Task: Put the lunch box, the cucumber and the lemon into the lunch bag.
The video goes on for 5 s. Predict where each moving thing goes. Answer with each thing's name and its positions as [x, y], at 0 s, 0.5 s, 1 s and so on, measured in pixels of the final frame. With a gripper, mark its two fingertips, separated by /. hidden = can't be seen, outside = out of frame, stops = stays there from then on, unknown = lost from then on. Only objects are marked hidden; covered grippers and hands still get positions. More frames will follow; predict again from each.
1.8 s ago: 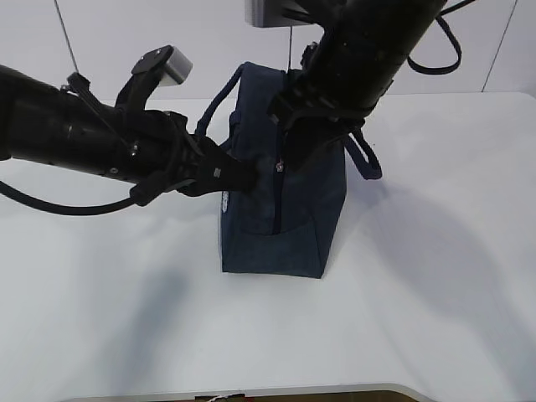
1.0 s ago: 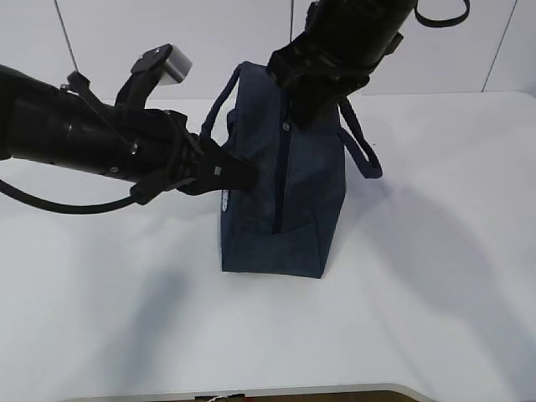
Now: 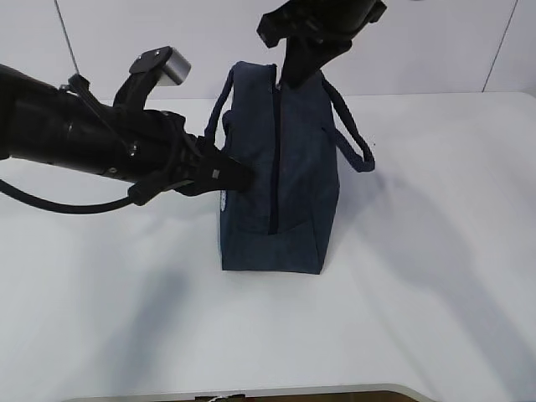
navy fabric lunch bag: [280, 168] [280, 170] [280, 171] [280, 172] [281, 172] [271, 166] [244, 150] [242, 146] [233, 169] [235, 174] [248, 182]
robot's left gripper: [253, 181]/[253, 181] [253, 182]/[253, 182] [250, 190]/[250, 190] [249, 194]/[249, 194] [249, 194]/[249, 194] [217, 172]/[217, 172] [174, 132]/[174, 132] [164, 116]/[164, 116] [162, 116]/[162, 116] [153, 116]/[167, 117] [153, 94]/[178, 110]
robot's right gripper: [294, 83]/[294, 82] [298, 70]/[299, 70] [294, 65]/[294, 65] [305, 60]/[305, 60] [304, 61]/[304, 61] [320, 68]/[320, 68] [308, 51]/[308, 51] [325, 87]/[325, 87] [274, 118]/[275, 118] [285, 118]/[285, 118] [289, 119]/[290, 118]

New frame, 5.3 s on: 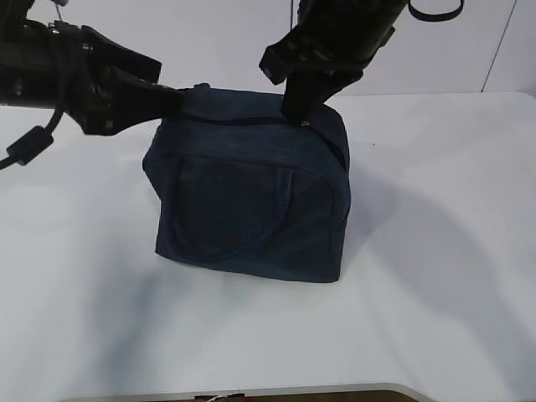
navy fabric lunch bag: [250, 183] [249, 183] [248, 183] [242, 183] [240, 184] [236, 179] [231, 174] [226, 176] [222, 178] [219, 177] [215, 174]
robot's left gripper: [167, 81]/[186, 108] [214, 130]/[222, 173] [210, 131]/[216, 165] [210, 151]/[210, 151] [208, 149]/[208, 149] [206, 146]/[206, 146] [198, 133]/[199, 133] [189, 143]/[189, 143] [182, 136]/[182, 136] [178, 133]/[178, 133] [177, 132]/[177, 132]
robot's right gripper: [290, 119]/[290, 118] [291, 116]/[291, 116] [292, 106]/[292, 106] [293, 103]/[294, 102] [288, 103]/[289, 103] [282, 103]/[283, 103] [281, 99]/[282, 100] [286, 99]/[286, 100] [295, 135]/[295, 135] [293, 126]/[293, 126] [287, 108]/[287, 108]

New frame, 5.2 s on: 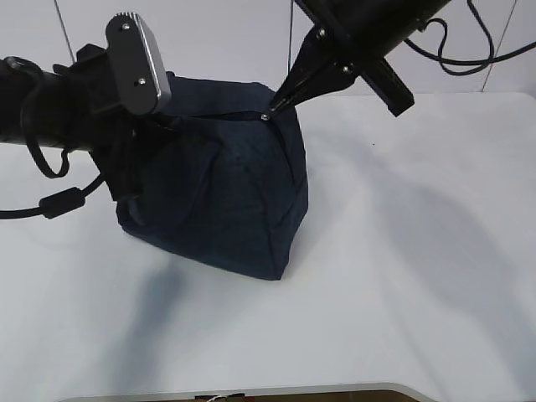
navy fabric lunch bag: [213, 173] [210, 171] [199, 164] [198, 162] [188, 160] [186, 162] [183, 162] [179, 162] [176, 164] [173, 161] [173, 160]
robot's left gripper: [174, 128]/[174, 128] [171, 125]/[171, 125] [162, 116]/[162, 116] [159, 114]/[159, 114] [150, 110]/[150, 110] [147, 116]/[148, 116] [143, 116]/[143, 116] [140, 115]/[140, 115] stops
robot's right gripper: [273, 105]/[274, 106] [275, 110]/[276, 110] [273, 115]/[274, 115] [275, 111]/[275, 111] [275, 121]/[275, 122] [278, 139]/[278, 139] [287, 143]/[287, 143] [286, 167]/[286, 167] [279, 192]/[279, 193] [281, 175]/[282, 175] [299, 168]/[299, 169]

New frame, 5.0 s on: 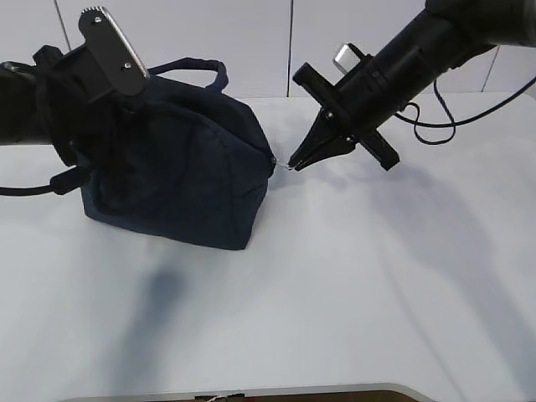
robot's left gripper: [136, 114]/[136, 114] [141, 118]/[141, 118] [144, 120]/[144, 120] [145, 120]/[145, 120] [142, 93]/[161, 126] [197, 79]/[207, 123] [225, 102]/[227, 143] [221, 122]/[222, 141] [218, 132]/[218, 132] [213, 118]/[213, 118] [215, 117]/[215, 118]
robot's right gripper: [296, 168]/[296, 168] [304, 170]/[304, 170] [302, 180]/[303, 180] [295, 180]/[295, 180] [284, 173]/[284, 173] [283, 172]/[284, 173] [283, 173]/[283, 173] [283, 173]/[283, 173] [283, 173]/[283, 173] [285, 176]/[285, 176] [283, 195]/[283, 195]

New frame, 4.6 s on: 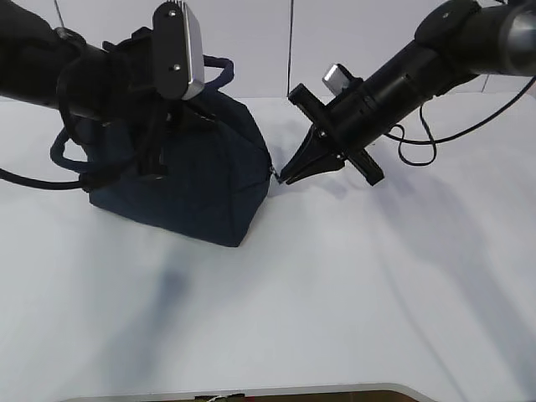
robot's left gripper: [214, 118]/[214, 118] [216, 119]/[216, 119] [218, 120]/[218, 121] [218, 121]/[218, 121] [218, 120]/[219, 122] [213, 93]/[220, 131] [182, 64]/[191, 103] [50, 35]/[63, 80] outside outside outside
robot's right gripper: [285, 181]/[285, 181] [281, 194]/[282, 194] [269, 156]/[288, 170] [287, 140]/[304, 138] [284, 157]/[290, 141] [295, 145]/[300, 128] [301, 109]/[307, 89] [334, 41]/[342, 16] [421, 17]/outside outside outside

